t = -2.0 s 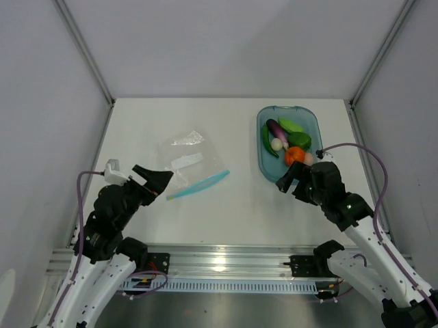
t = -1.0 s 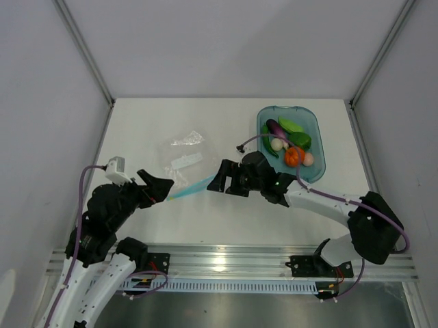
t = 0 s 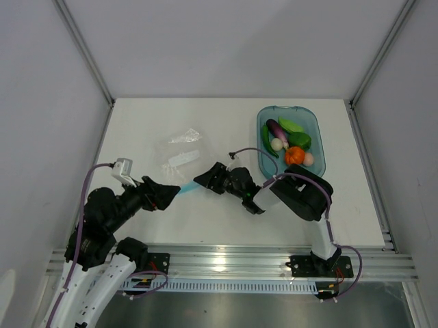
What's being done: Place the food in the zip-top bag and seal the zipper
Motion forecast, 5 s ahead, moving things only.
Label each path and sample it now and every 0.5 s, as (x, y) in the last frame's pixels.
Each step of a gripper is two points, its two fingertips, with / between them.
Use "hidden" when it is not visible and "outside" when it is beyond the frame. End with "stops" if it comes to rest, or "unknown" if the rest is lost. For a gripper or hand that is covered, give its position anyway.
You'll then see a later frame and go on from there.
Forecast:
clear zip-top bag with blue zipper: (189, 162) (185, 163) (182, 164) (178, 161) (179, 162) (180, 163) (183, 166) (190, 171) (197, 176) stops
robot's left gripper: (163, 185)/(179, 186) (163, 185)/(179, 187) (162, 187)/(179, 189) (162, 188)/(179, 190) (164, 188)/(181, 190) (161, 183)/(178, 185) (176, 182)/(190, 185) (189, 183)/(204, 186) (200, 180)/(215, 183) (203, 182)/(219, 185) (206, 178)/(219, 180)
robot's right gripper: (194, 178)/(202, 182) (185, 184)/(195, 188) (183, 186)/(194, 190) (183, 177)/(191, 181) (192, 168)/(194, 170) (193, 166)/(193, 166) (202, 166)/(202, 166) (210, 171)/(210, 171) (214, 169)/(214, 169) (216, 171)/(216, 171) (218, 170)/(218, 170)

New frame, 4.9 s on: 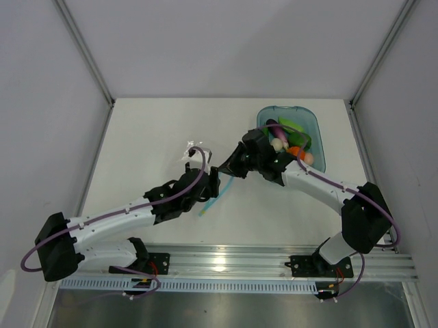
robot's left gripper: (205, 178)/(219, 180) (211, 180)/(218, 181) (213, 180)/(219, 181) (212, 180)/(220, 182) (211, 179)/(226, 183) (214, 179)/(220, 180) (215, 181)/(215, 181) (206, 176)/(206, 176) (206, 180)/(206, 180) (207, 179)/(207, 179) (206, 174)/(206, 174)
robot's right gripper: (218, 169)/(218, 169) (219, 172)/(219, 172) (219, 172)/(219, 172) (218, 171)/(218, 171) (218, 171)/(218, 171) (220, 172)/(220, 172) (218, 172)/(223, 176) (220, 172)/(239, 174) (265, 153)/(287, 157) (289, 144)/(309, 155) (287, 145)/(304, 156)

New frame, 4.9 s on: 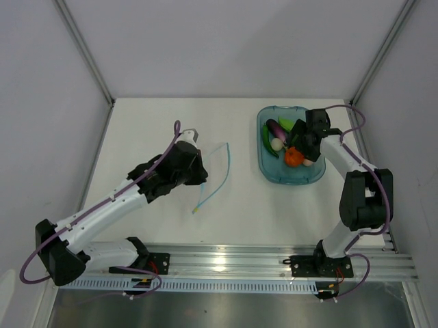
clear zip-top bag with blue zipper: (204, 174) (207, 172) (207, 173) (207, 174) (209, 175) (211, 175) (214, 176) (218, 178) (222, 180) (218, 179) (216, 177)
small orange pumpkin: (294, 156) (294, 156) (294, 157) (294, 162) (292, 159) (272, 156) (250, 154) (237, 169) (229, 182) (219, 182) (217, 182)
robot's left gripper: (206, 174)/(206, 174) (209, 172)/(209, 172) (209, 172)/(209, 172) (210, 173)/(210, 173) (211, 174)/(211, 174) (215, 176)/(215, 176) (217, 175)/(217, 175) (221, 175)/(221, 175) (221, 174)/(221, 174) (220, 175)/(220, 175) (217, 176)/(217, 176)
robot's right gripper: (287, 145)/(304, 156) (291, 145)/(306, 157) (291, 149)/(304, 159) (291, 154)/(303, 163) (291, 151)/(300, 159) (270, 143)/(282, 147) (244, 148)/(256, 145) (227, 156)/(239, 151) (222, 156)/(241, 148) (231, 136)/(256, 131) (286, 106)/(308, 115)

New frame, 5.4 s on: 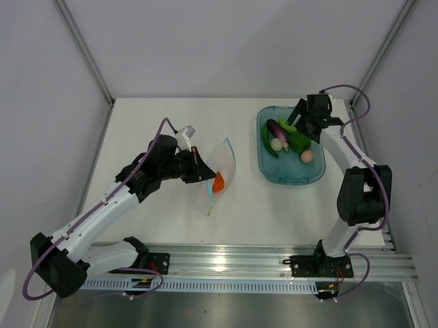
green bell pepper: (299, 141) (298, 141) (297, 141) (297, 141) (297, 140) (296, 142) (295, 143) (295, 143) (295, 143) (291, 134) (277, 123)
robot's right gripper: (290, 123)/(308, 133) (293, 127)/(311, 137) (289, 130)/(308, 139) (288, 134)/(307, 142) (289, 134)/(307, 141) (290, 127)/(304, 132) (285, 123)/(306, 130) (286, 139)/(307, 141) (288, 142)/(304, 143) (288, 135)/(305, 136) (268, 120)/(287, 120)

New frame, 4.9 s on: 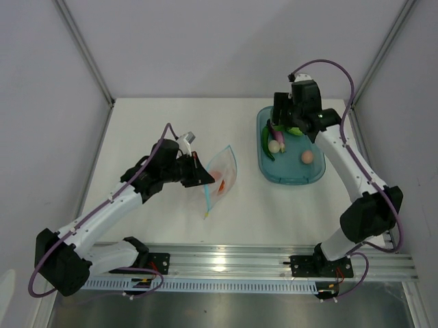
clear zip-top bag with blue zipper: (216, 181) (213, 178) (213, 178) (213, 180) (212, 184) (210, 186) (210, 186) (210, 184) (210, 185) (208, 187) (201, 193)
small orange pumpkin: (214, 182) (213, 183) (211, 184) (211, 184) (209, 186) (206, 186) (200, 187) (199, 188) (199, 189) (197, 190) (190, 199)
green bell pepper: (283, 118) (255, 138) (234, 153) (215, 159) (220, 166) (221, 174) (215, 182) (214, 182) (214, 183) (213, 185) (206, 193)
robot's left gripper: (214, 180)/(214, 180) (214, 176)/(214, 176) (215, 175)/(215, 175) (214, 174)/(214, 174) (212, 174)/(212, 174) (211, 174)/(211, 174) (211, 174)/(211, 174) (211, 174)/(211, 174) (210, 174)/(210, 174) (208, 177)/(208, 177) (197, 181)/(197, 181)
robot's right gripper: (275, 118)/(293, 119) (252, 144)/(266, 134) (227, 163)/(237, 152) (213, 163)/(225, 155) (217, 172)/(230, 163) (217, 179)/(235, 167) (219, 168)/(239, 155) (266, 120)/(290, 122) (289, 133)/(311, 141) (291, 150)/(311, 156) (294, 151)/(314, 158)

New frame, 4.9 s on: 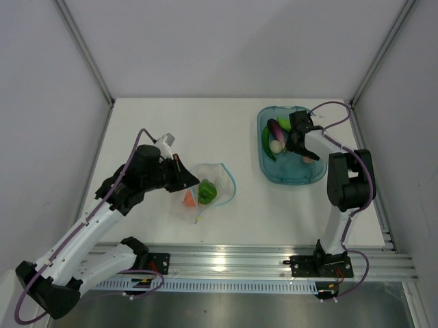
brown egg: (307, 156) (307, 156) (307, 156) (307, 156) (306, 155) (305, 154) hidden (238, 164) (222, 191) (213, 196) (212, 198)
robot's left gripper: (198, 181)/(198, 181) (198, 182)/(198, 182) (201, 181)/(201, 181) (206, 178)/(206, 178) (207, 177)/(207, 177) (207, 178)/(207, 178) stops
robot's right gripper: (295, 151)/(315, 157) (294, 151)/(313, 157) (296, 150)/(316, 156) (297, 155)/(315, 159) (301, 155)/(312, 157) (298, 149)/(309, 152) (263, 139)/(275, 139) (233, 169)/(242, 162) (218, 184)/(233, 170) (224, 166)/(244, 155) (263, 118)/(286, 123)

